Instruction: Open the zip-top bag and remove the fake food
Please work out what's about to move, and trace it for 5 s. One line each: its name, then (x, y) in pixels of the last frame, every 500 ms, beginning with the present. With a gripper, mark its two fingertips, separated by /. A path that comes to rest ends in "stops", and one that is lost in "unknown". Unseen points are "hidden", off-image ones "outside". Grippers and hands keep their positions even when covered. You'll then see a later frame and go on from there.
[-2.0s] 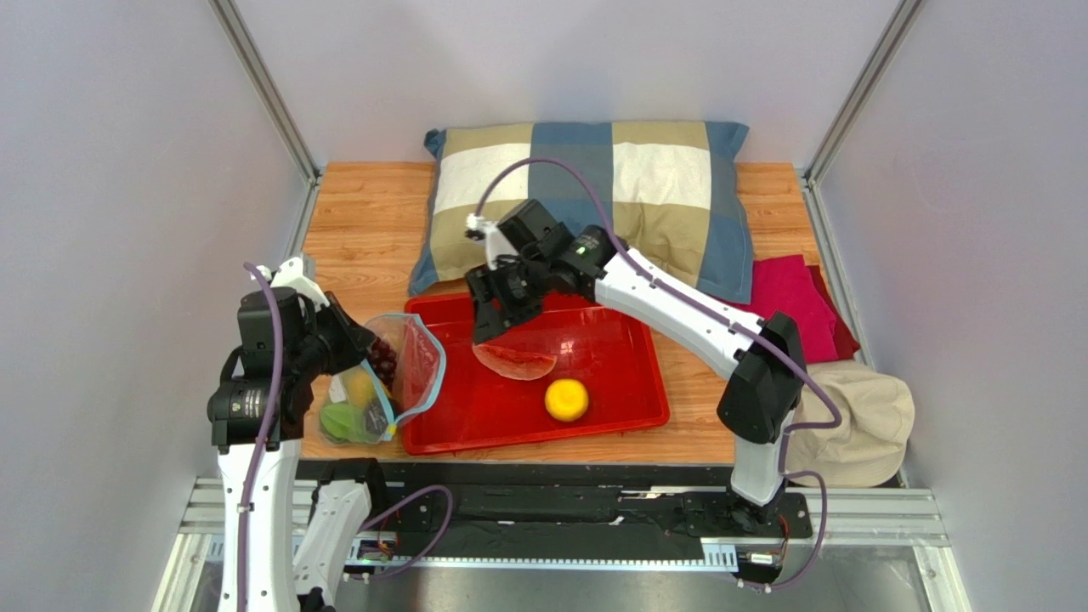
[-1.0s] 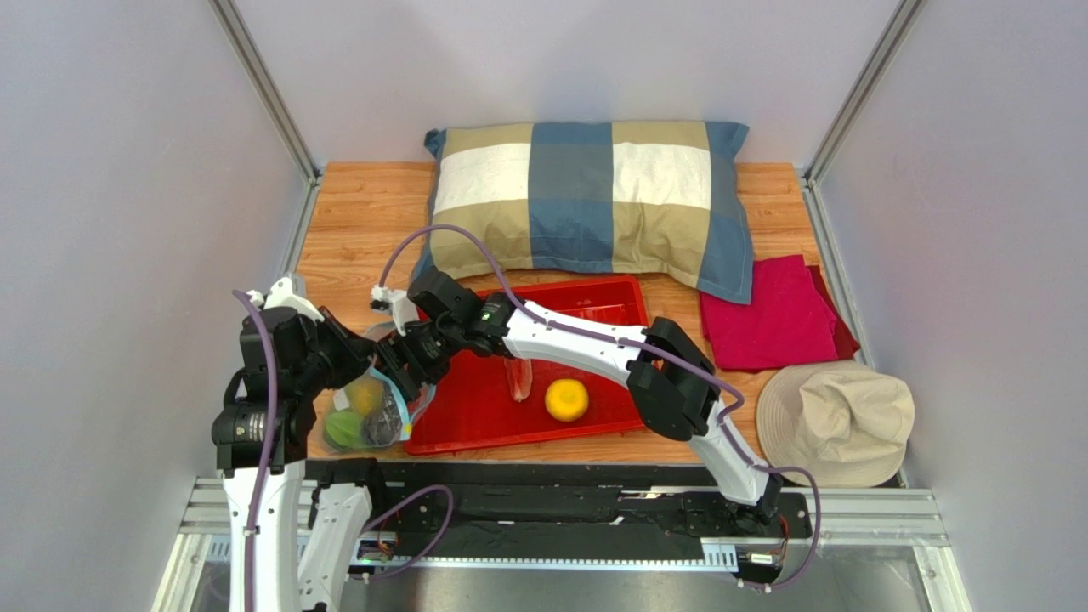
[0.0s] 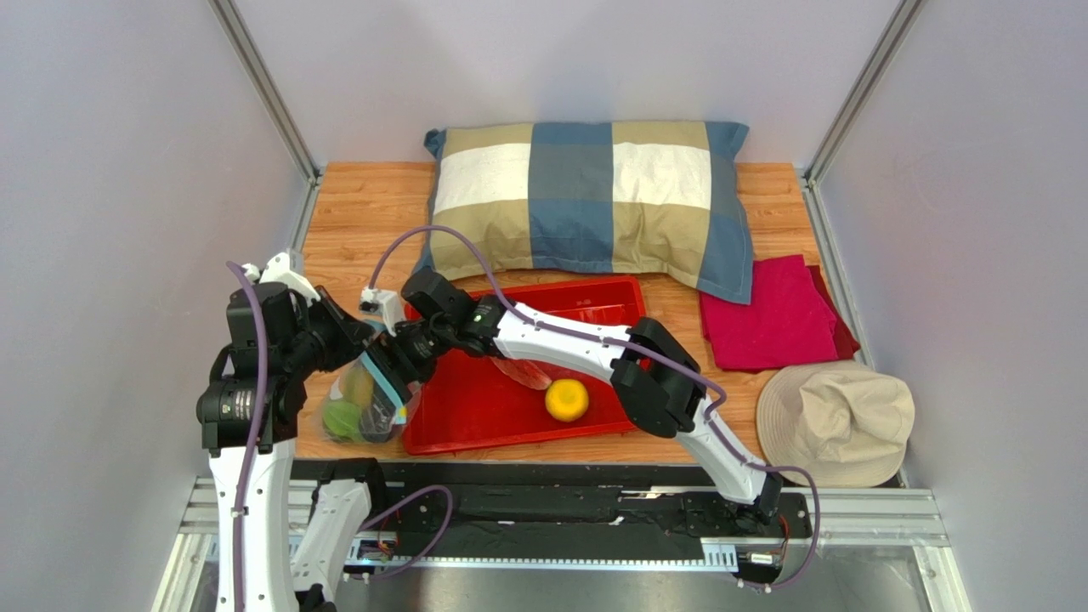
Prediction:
clear zip-top bag: (367, 391) (367, 389) (367, 379) (371, 374) (374, 374) (372, 374) (374, 372) (378, 369) (375, 375) (371, 382) (368, 385)
robot's left gripper: (372, 327)/(372, 327) (319, 364)/(328, 354) (328, 378)/(331, 374) (342, 384)/(342, 384) (329, 351)/(357, 323) (362, 332)/(392, 312) (379, 320)/(379, 320) (379, 309)/(379, 309) (378, 309)/(378, 309) (380, 316)/(380, 316) (372, 325)/(372, 325)
robot's right gripper: (373, 414)/(391, 391) (370, 406)/(391, 386) (371, 383)/(395, 367) (376, 369)/(395, 356) (387, 367)/(407, 359) (401, 346)/(418, 345) (385, 340)/(399, 342) (373, 373)/(385, 373) (370, 403)/(392, 392) (368, 414)/(386, 399) (383, 402)/(383, 402)

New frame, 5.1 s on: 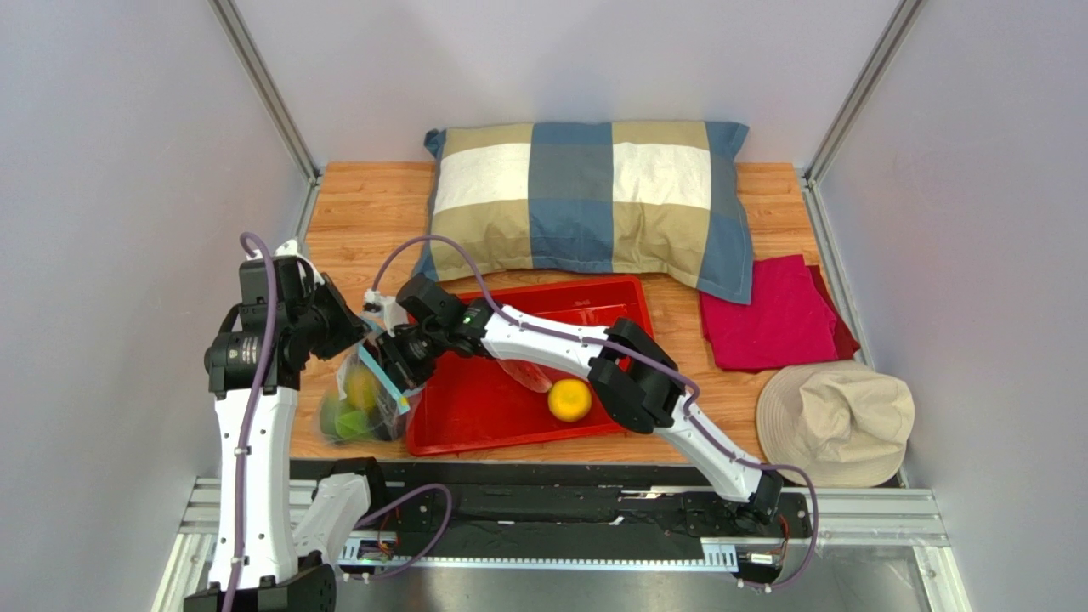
yellow-green papaya: (360, 389) (357, 388) (352, 388) (345, 393) (354, 389) (364, 381) (359, 382) (355, 384) (366, 388) (370, 357) (400, 331)
dark purple round fruit: (386, 420) (384, 417) (384, 403) (378, 410) (384, 416) (386, 396) (384, 389) (385, 387) (398, 404) (392, 404) (389, 389)
green starfruit: (352, 423) (354, 423) (355, 420) (345, 425) (354, 426) (357, 410) (354, 406) (360, 405) (377, 421) stops
bunch of dark red grapes: hidden hidden (343, 362) (335, 365) (352, 372) hidden hidden hidden (365, 368) stops
green-orange mango: (338, 417) (337, 420) (333, 422) (323, 423) (344, 424) (353, 410) (345, 406) (337, 408) (353, 426) stops
robot's left gripper: (368, 327)/(368, 327) (357, 328)/(357, 328) (365, 325)/(365, 325) (366, 330)/(366, 330) (353, 320)/(353, 320) (368, 316)/(368, 316) (372, 325)/(372, 325) (371, 328)/(371, 328) (347, 339)/(347, 339) (335, 342)/(335, 342) (333, 352)/(333, 352)
robot's right gripper: (385, 400)/(385, 400) (369, 375)/(381, 368) (356, 380)/(369, 362) (355, 380)/(360, 371) (346, 389)/(352, 369) (342, 388)/(352, 355) (348, 381)/(366, 345) (344, 379)/(358, 355) (363, 383)/(376, 366) (353, 352)/(365, 340) (368, 324)/(385, 316)

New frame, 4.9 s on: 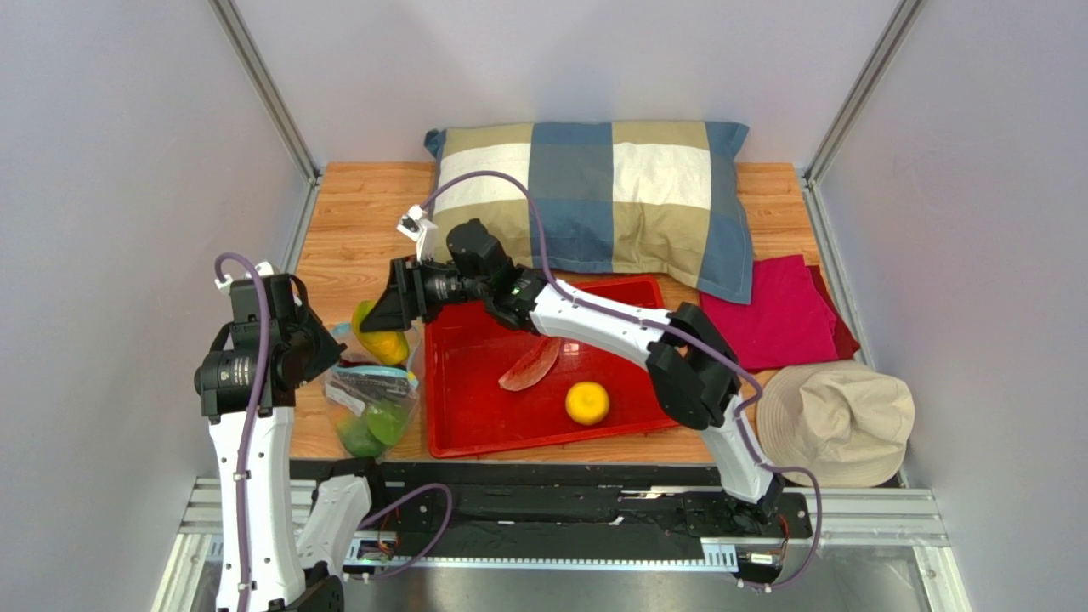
watermelon slice: (530, 362) (530, 360) (539, 349) (537, 343) (538, 342) (542, 339) (553, 335) (569, 333) (569, 334) (568, 338) (562, 342)
yellow-green papaya: (381, 335) (480, 313) (526, 386) (514, 411) (504, 420) (503, 417) (510, 417) (523, 417) stops
dark purple round fruit: (389, 389) (389, 389) (393, 391) (395, 394) (396, 396) (396, 397) (396, 401) (401, 402) (399, 389) (412, 375) (476, 378)
bunch of dark red grapes: (360, 369) (364, 372) (374, 372) (381, 374) (380, 378) (377, 381) (374, 385) (374, 386) (374, 382) stops
robot's left gripper: (333, 351)/(333, 351) (338, 345)/(338, 345) (350, 340)/(350, 340) (358, 346)/(358, 346) (357, 346)/(357, 346) (352, 345)/(352, 345) (336, 348)/(336, 348) (348, 357)/(348, 357) stops
robot's right gripper: (363, 327)/(379, 320) (459, 311)/(481, 305) (500, 369)/(535, 353) (420, 344)/(438, 324) (383, 392)/(394, 377) (379, 407)/(399, 376) (379, 412)/(399, 376) (394, 415)/(412, 385) (396, 409)/(409, 389) (375, 369)/(391, 354) (449, 336)/(468, 323)

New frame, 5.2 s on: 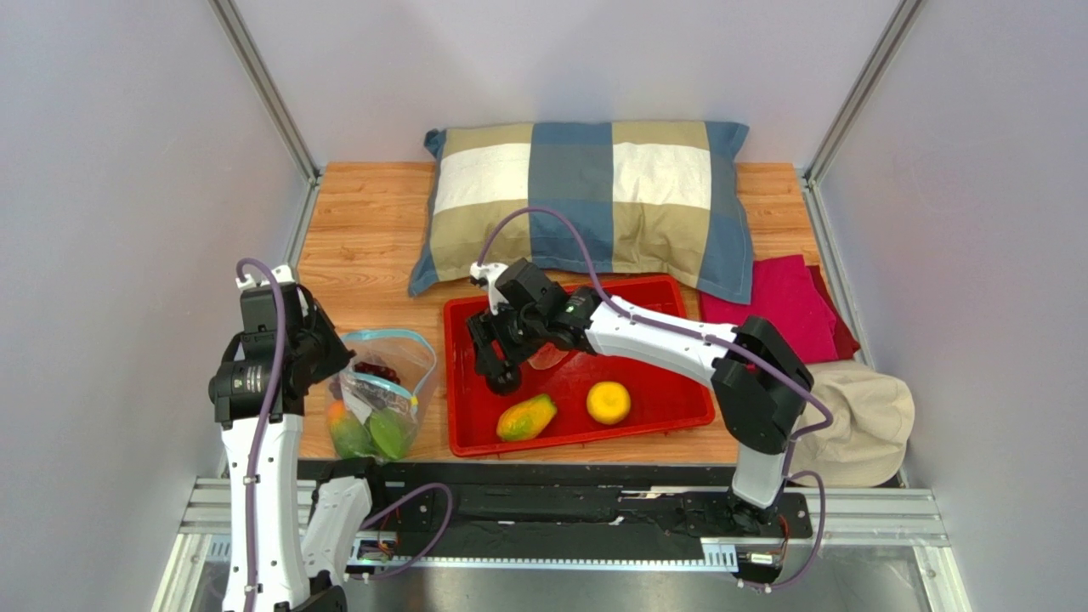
clear zip-top bag: (381, 391) (384, 391) (384, 396) (386, 398) (385, 393) (377, 384) (379, 373) (387, 366) (394, 365) (392, 372) (391, 380)
dark purple round fruit: (503, 379) (485, 408) stops
green starfruit: (389, 433) (389, 433) (380, 435) (384, 432) (392, 418) (385, 405) (384, 397) (393, 394) (402, 395) stops
bunch of dark red grapes: (374, 376) (376, 376) (369, 384) (363, 384) (356, 379) (352, 359) (354, 344) (364, 347) (374, 352) (374, 352) (374, 361)
green-orange mango: (348, 430) (348, 430) (344, 432) (350, 427) (357, 424) (354, 417) (357, 404) (363, 397) (366, 395) (365, 401) (369, 412)
robot's left gripper: (345, 352)/(345, 352) (361, 349)/(361, 349) (369, 342)/(369, 342) (391, 334)/(391, 334) (388, 337)/(388, 337) (387, 349)/(387, 349) (388, 356)/(388, 356) (376, 349)/(376, 349) (388, 343)/(388, 343) stops
robot's right gripper: (477, 371)/(503, 354) (431, 346)/(458, 325) (399, 409)/(413, 399) (390, 409)/(410, 398) (369, 388)/(392, 373) (348, 375)/(371, 362) (364, 354)/(364, 354) (385, 349)/(385, 349) (392, 390)/(405, 384) (380, 385)/(408, 374) (382, 388)/(412, 375)

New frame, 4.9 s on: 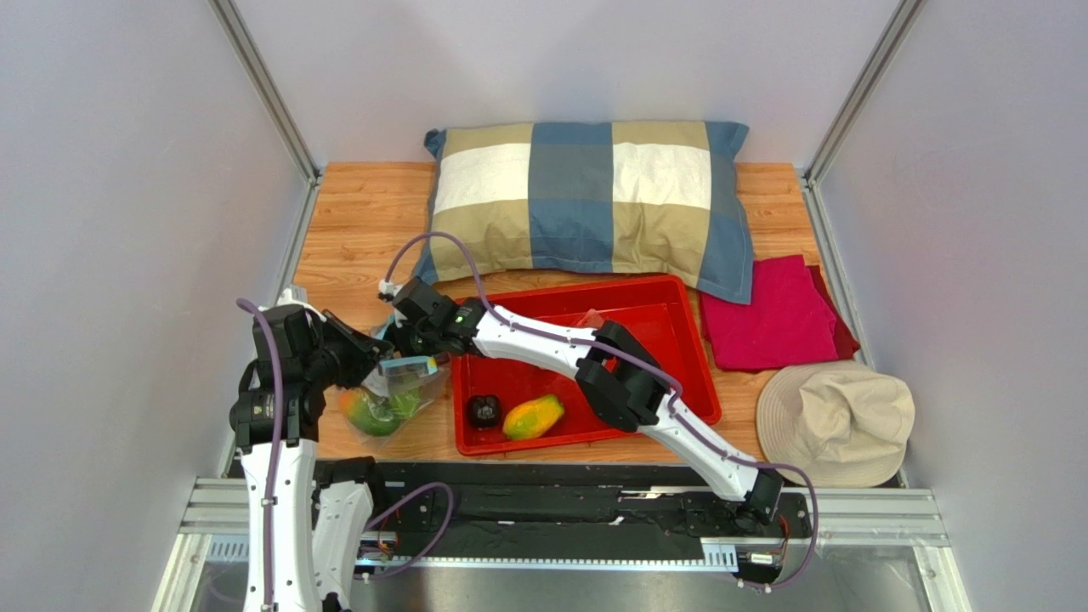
green starfruit: (403, 401) (414, 396) (419, 380) (415, 339) (493, 343) (520, 371) (515, 378) stops
bunch of dark red grapes: (374, 360) (375, 363) (381, 368) (382, 366) (380, 373) (371, 377) (373, 379) (373, 385) (363, 392) (353, 394) (394, 371)
green-orange mango: (369, 411) (371, 415) (380, 417) (377, 420) (377, 420) (376, 420) (379, 422) (385, 425) (392, 428) (385, 435) (405, 415)
robot's left gripper: (390, 345)/(390, 345) (391, 349)/(391, 349) (379, 359)/(379, 359) (371, 368)/(371, 368) (380, 362)/(380, 362) (382, 344)/(382, 344) (382, 332)/(382, 332) (389, 325)/(389, 325) (398, 336)/(398, 336) (399, 339)/(399, 339) (374, 353)/(374, 353)
robot's right gripper: (384, 385)/(415, 372) (390, 384)/(406, 376) (386, 361)/(399, 352) (376, 319)/(390, 310) (497, 332)/(514, 328) (492, 345)/(528, 331) (398, 331)/(412, 320) (396, 374)/(415, 359) (374, 377)/(400, 365) (372, 384)/(377, 382) (384, 365)/(388, 364)

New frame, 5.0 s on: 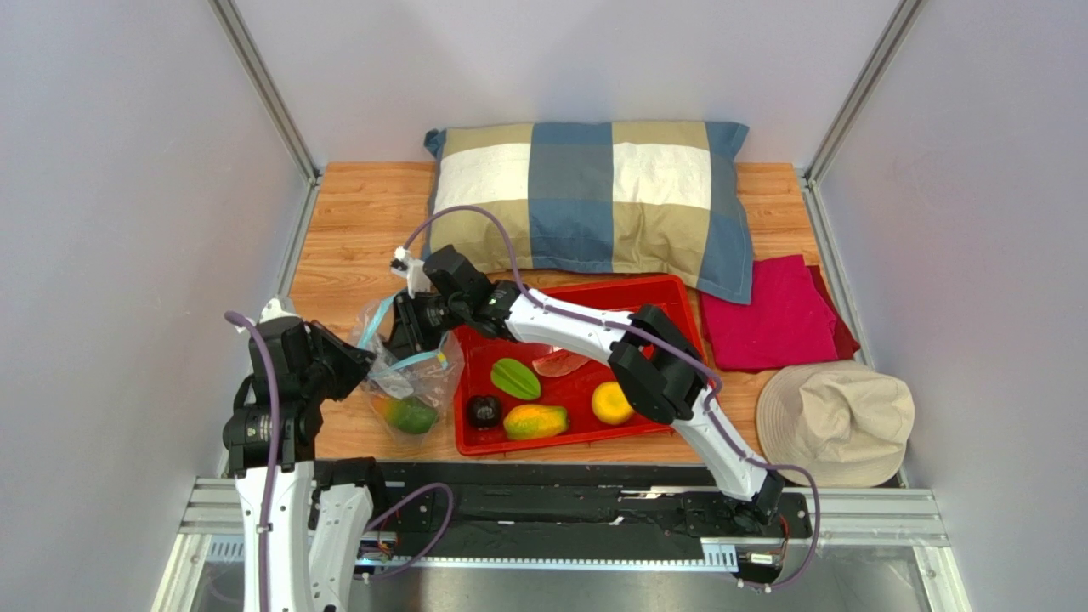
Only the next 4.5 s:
clear zip-top bag: (408, 367) (415, 384) (411, 378) (418, 391) (419, 377) (418, 359) (414, 361) (411, 364) (405, 371) (384, 364)
watermelon slice: (568, 355) (568, 355) (568, 355) (568, 355) (569, 355) (571, 354) (571, 354) (571, 354) (571, 354) (593, 355)
bunch of dark red grapes: (398, 369) (410, 382) (410, 379) (411, 387) (414, 374) (416, 357) (412, 358) (420, 354) (432, 323) (559, 355)
green-orange mango: (406, 413) (423, 437) (418, 432) (420, 437) (423, 420) (426, 400) (424, 404) (419, 413) (416, 427) (381, 420)
robot's left gripper: (372, 354)/(372, 354) (367, 344)/(367, 344) (375, 342)/(375, 342) (395, 345)/(395, 345) (385, 353)/(385, 353) (371, 362)/(371, 362) (351, 340)/(351, 340) (364, 360)/(364, 360) (351, 352)/(351, 352) (347, 333)/(347, 333)
robot's right gripper: (384, 363)/(387, 362) (402, 383)/(406, 382) (393, 379)/(398, 378) (405, 388)/(414, 385) (406, 375)/(406, 375) (403, 351)/(403, 351) (419, 368)/(419, 368) (390, 320)/(390, 320) (435, 299)/(435, 299) (533, 341)/(546, 337)

